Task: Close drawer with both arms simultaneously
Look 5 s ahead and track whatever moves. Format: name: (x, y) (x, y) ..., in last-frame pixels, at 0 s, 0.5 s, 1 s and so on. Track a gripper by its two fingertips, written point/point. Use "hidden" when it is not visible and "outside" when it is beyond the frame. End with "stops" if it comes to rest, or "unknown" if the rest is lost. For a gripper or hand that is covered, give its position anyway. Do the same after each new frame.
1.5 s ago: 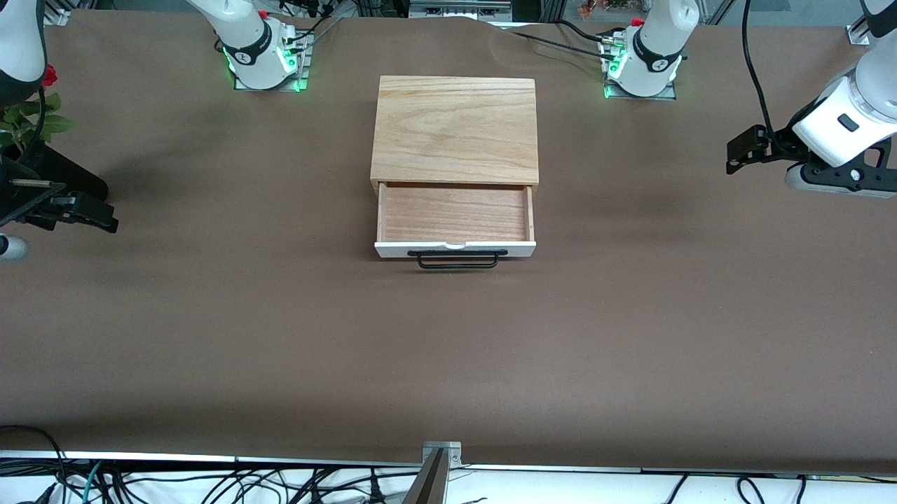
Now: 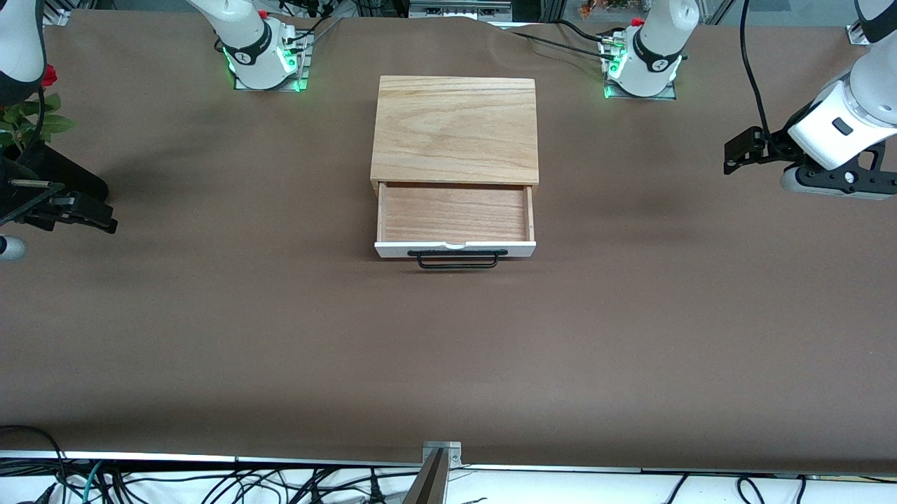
robot's left gripper: (727, 169)/(782, 175) (728, 172)/(784, 178) (733, 176)/(789, 181) (733, 192)/(789, 197) (677, 197)/(727, 207) (609, 221)/(648, 230) (559, 246)/(594, 253) (502, 259)/(537, 261) (497, 265)/(531, 266) (487, 254)/(521, 256) (487, 245)/(521, 247)
robot's right gripper: (56, 227)/(113, 229) (57, 227)/(113, 229) (57, 227)/(113, 230) (57, 227)/(113, 230) (105, 245)/(158, 244) (209, 307)/(257, 296) (302, 329)/(346, 320) (357, 310)/(397, 306) (374, 279)/(411, 277) (384, 265)/(421, 261) (384, 249)/(421, 245)

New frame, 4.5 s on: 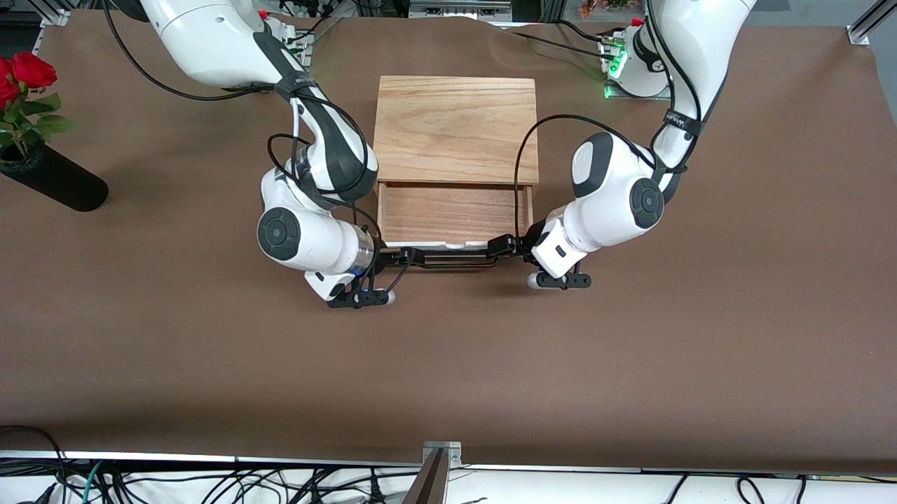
wooden drawer with white front: (455, 213) (455, 202) (455, 191) (455, 166) (455, 159) stops
robot's left gripper: (487, 255)/(521, 257) (487, 246)/(521, 249) (487, 232)/(521, 235) (488, 205)/(522, 210) (488, 190)/(522, 196) (511, 200)/(544, 203) (581, 238)/(613, 237) (669, 184)/(709, 186) (738, 157)/(794, 153) (752, 169)/(809, 163) (751, 175)/(806, 169)
robot's right gripper: (383, 266)/(421, 262) (384, 251)/(421, 246) (385, 236)/(422, 231) (386, 209)/(423, 203) (394, 191)/(430, 185) (392, 193)/(428, 188) (351, 249)/(386, 242) (254, 288)/(293, 281) (114, 280)/(167, 278) (32, 222)/(92, 224) (28, 201)/(88, 203)

